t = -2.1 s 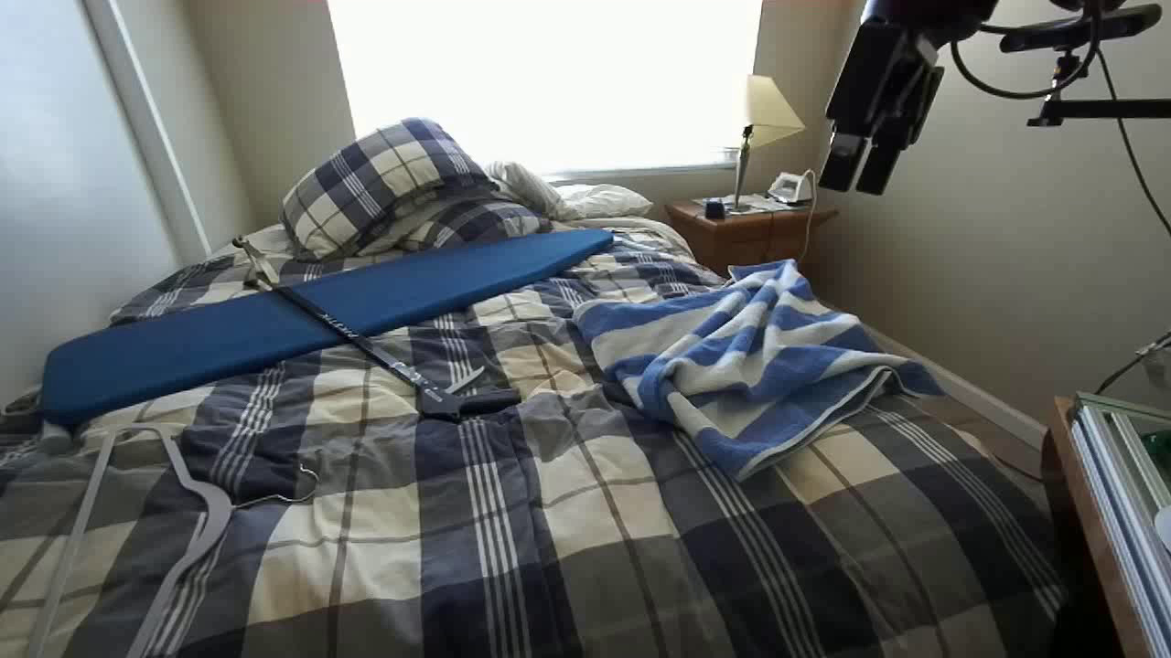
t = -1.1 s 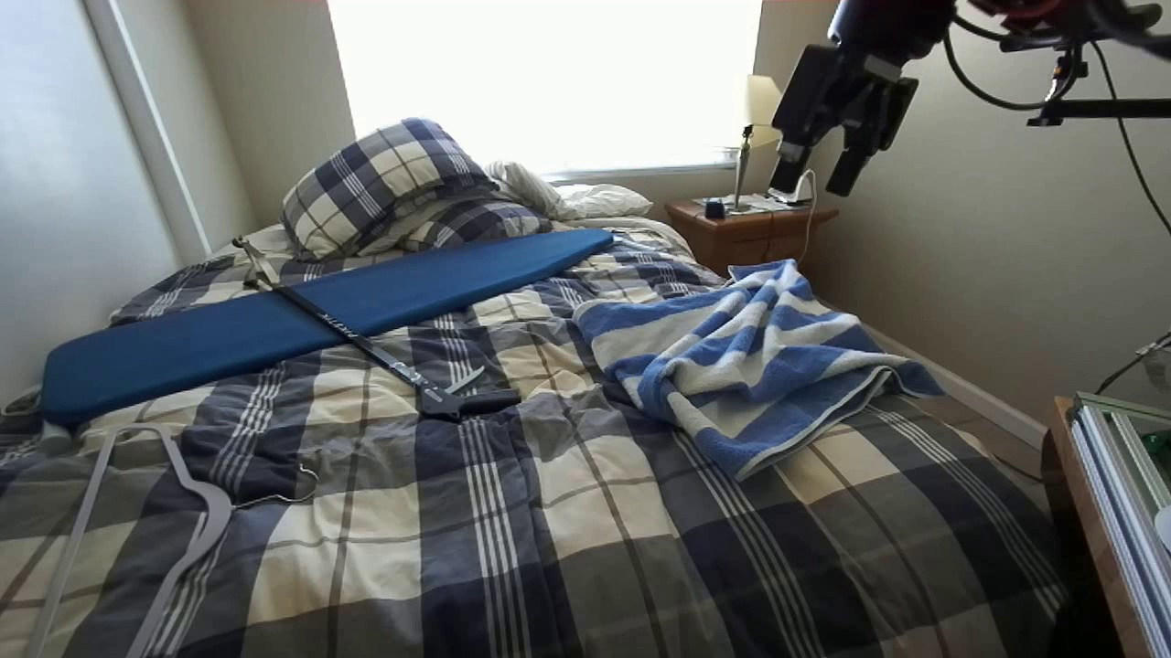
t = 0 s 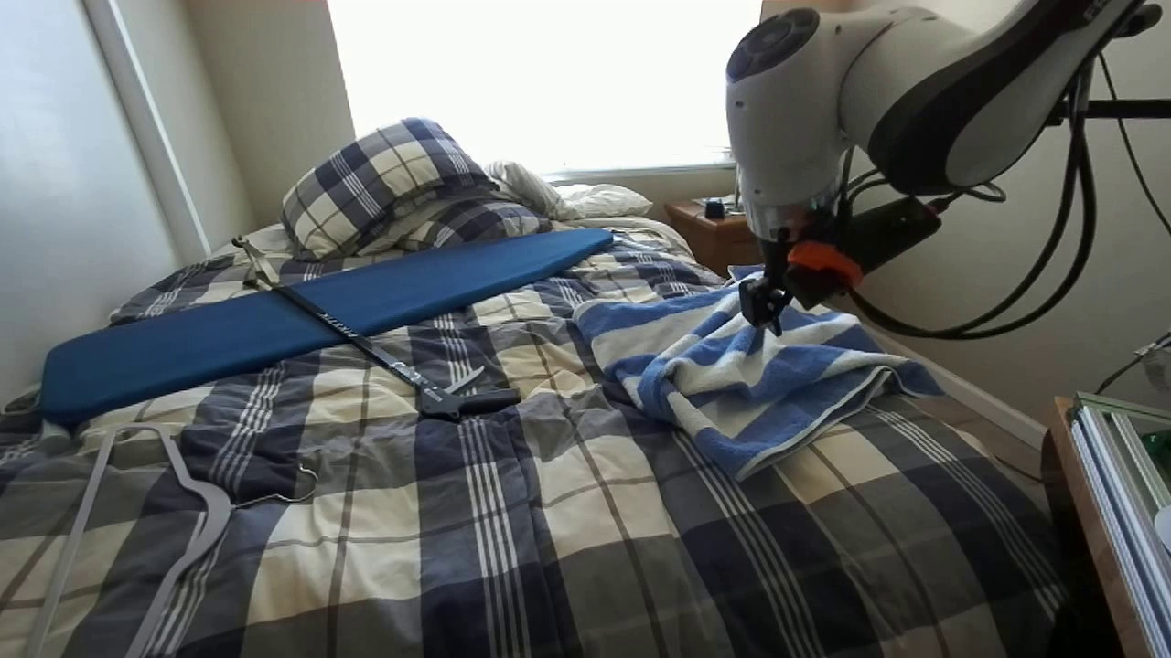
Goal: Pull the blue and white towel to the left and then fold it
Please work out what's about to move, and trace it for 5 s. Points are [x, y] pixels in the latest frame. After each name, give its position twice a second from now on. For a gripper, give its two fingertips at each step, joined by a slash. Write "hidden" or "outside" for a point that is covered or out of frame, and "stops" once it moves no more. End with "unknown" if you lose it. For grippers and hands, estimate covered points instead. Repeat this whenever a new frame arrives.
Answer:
blue and white striped towel: [747, 362] [747, 362] [747, 362] [747, 362] [747, 362] [745, 363] [742, 363] [735, 366] [723, 371] [710, 377] [685, 387]
gripper: [832, 296]/[774, 332] [809, 320]/[755, 359] [801, 319]/[748, 358] [726, 339]/[678, 377] [688, 369]/[642, 403] [679, 394]/[646, 417] [661, 396]/[651, 403] [624, 390]/[617, 396] [570, 403]/[563, 409] [566, 408]/[559, 414] [546, 411]/[540, 417]

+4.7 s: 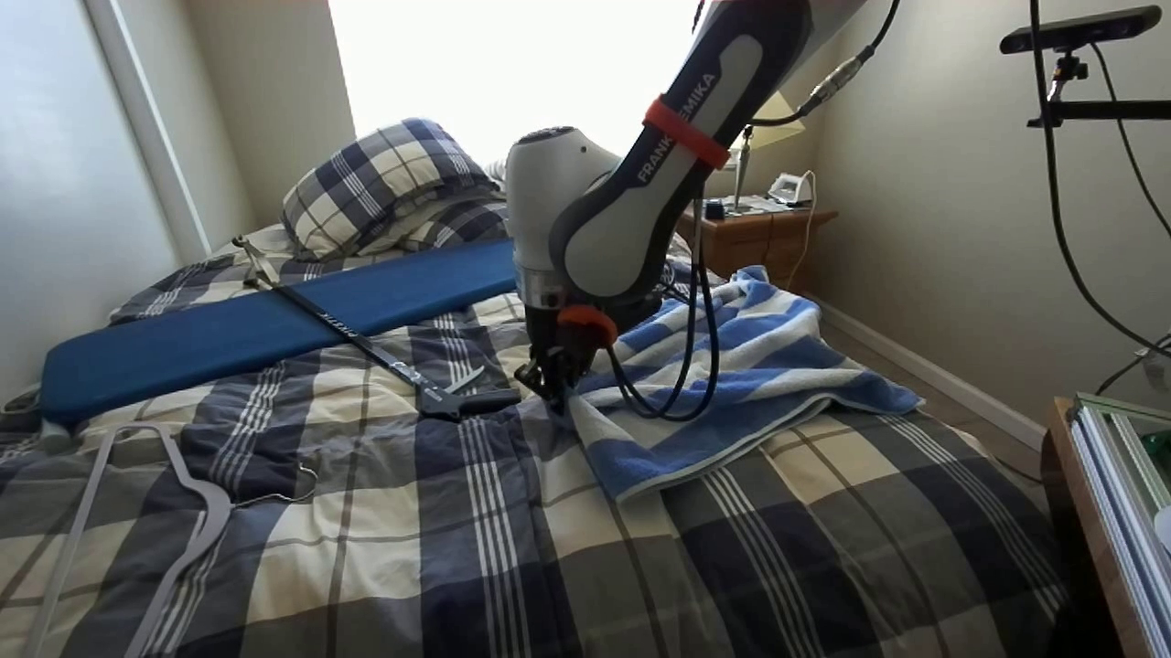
blue and white striped towel: [706, 378] [674, 391] [625, 405] [579, 418] [569, 423] [585, 420] [596, 413] [605, 399] [625, 373] [660, 351] [692, 338]
gripper: [566, 408]/[559, 414] [521, 419]/[514, 425] [438, 454]/[432, 460] [371, 471]/[363, 477] [373, 446]/[363, 453] [416, 406]/[404, 414] [428, 403]/[416, 411] [455, 346]/[444, 352] [590, 276]/[580, 281] [723, 227]/[712, 233] [755, 215]/[743, 222]

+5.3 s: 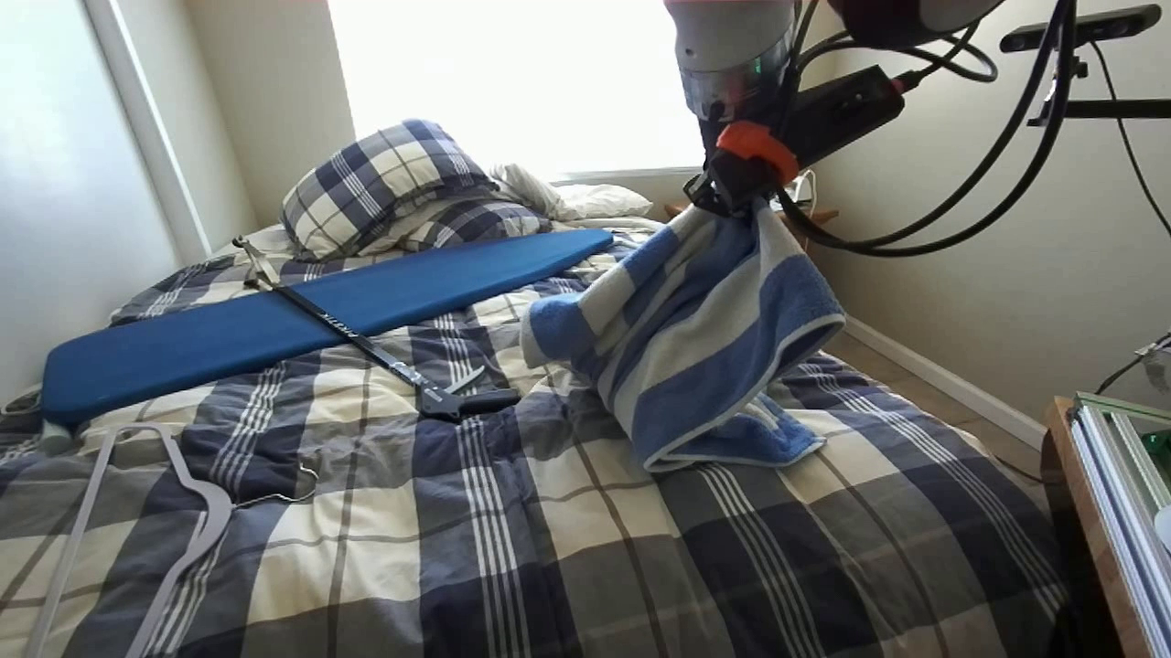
blue and white striped towel: [693, 338] [719, 342] [723, 352] [726, 363] [727, 374] [716, 380] stops
gripper: [759, 214]/[747, 221] [801, 223]/[789, 228] [810, 281]/[800, 286] [812, 312]/[802, 316] [811, 311]/[800, 316] [778, 295]/[740, 312] [739, 298]/[694, 328] [696, 303]/[666, 335] [663, 336]/[650, 373] [661, 336]/[650, 374] [640, 341]/[638, 384]

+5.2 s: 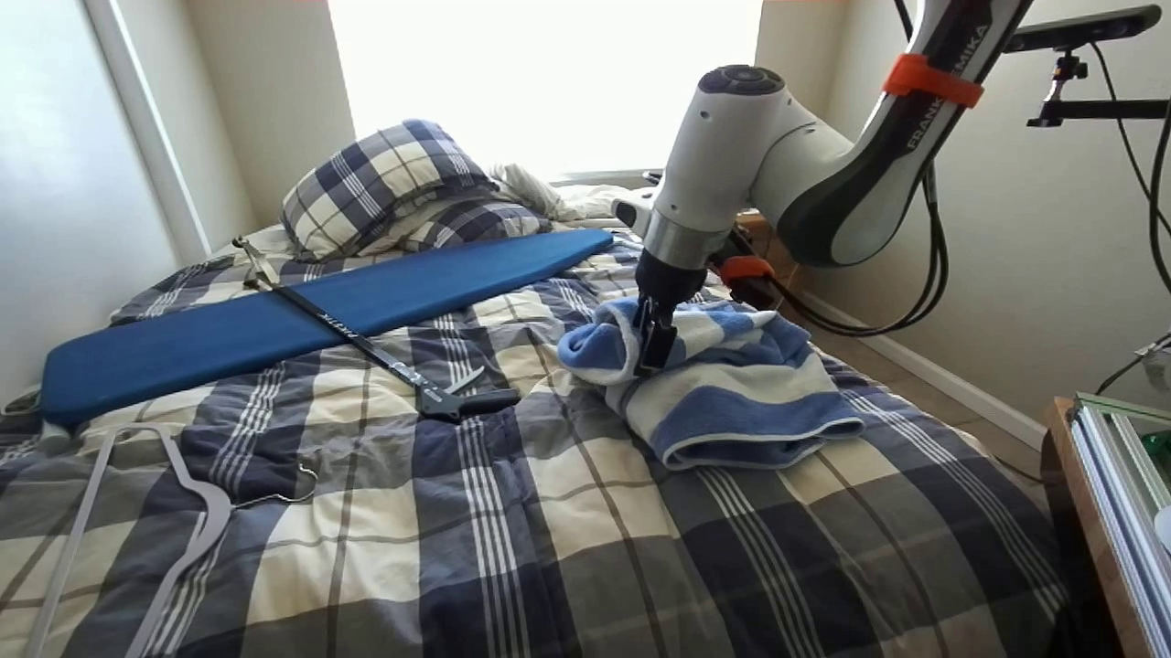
blue and white striped towel: [714, 380] [711, 382] [708, 382] [703, 366] [704, 351] [707, 341] [712, 346] [714, 358] stops
gripper: [638, 330]/[640, 376] [634, 332]/[636, 374] [622, 350]/[622, 366] [627, 271]/[625, 277] [706, 176]/[703, 181] [702, 182]/[698, 187] [737, 201]/[733, 205] [746, 265]/[742, 267] [737, 262]/[721, 268] [681, 238]/[644, 245] [646, 257]/[599, 264]

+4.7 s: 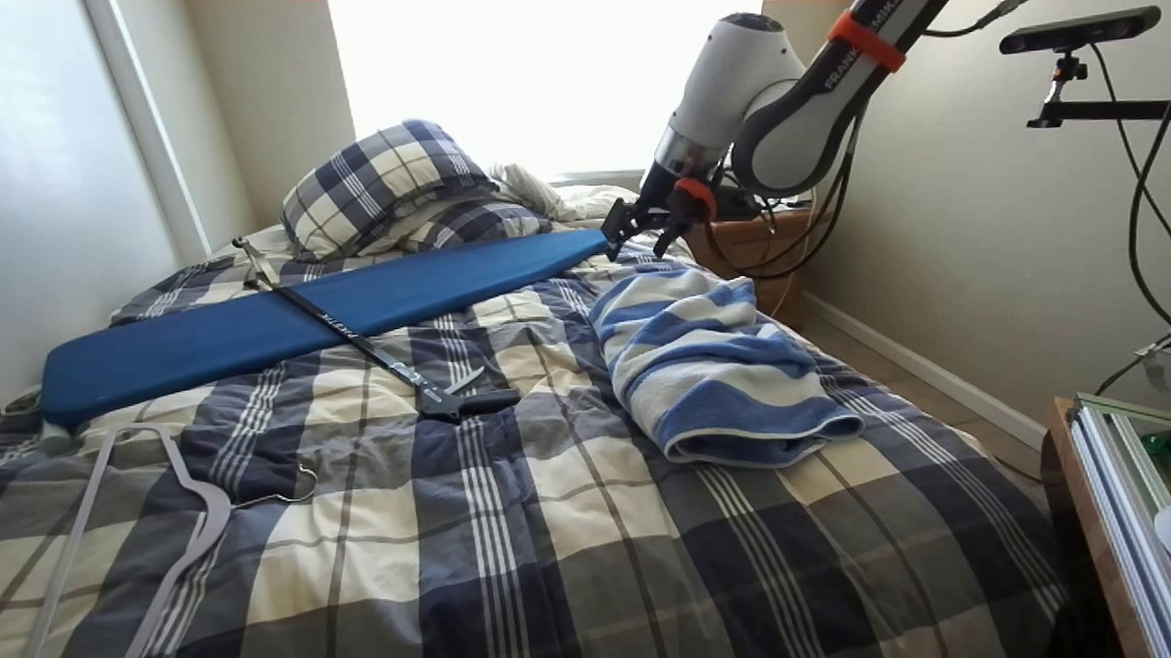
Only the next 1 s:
gripper: [656, 255]/[612, 259] [663, 208]/[617, 219] [707, 108]/[670, 127]

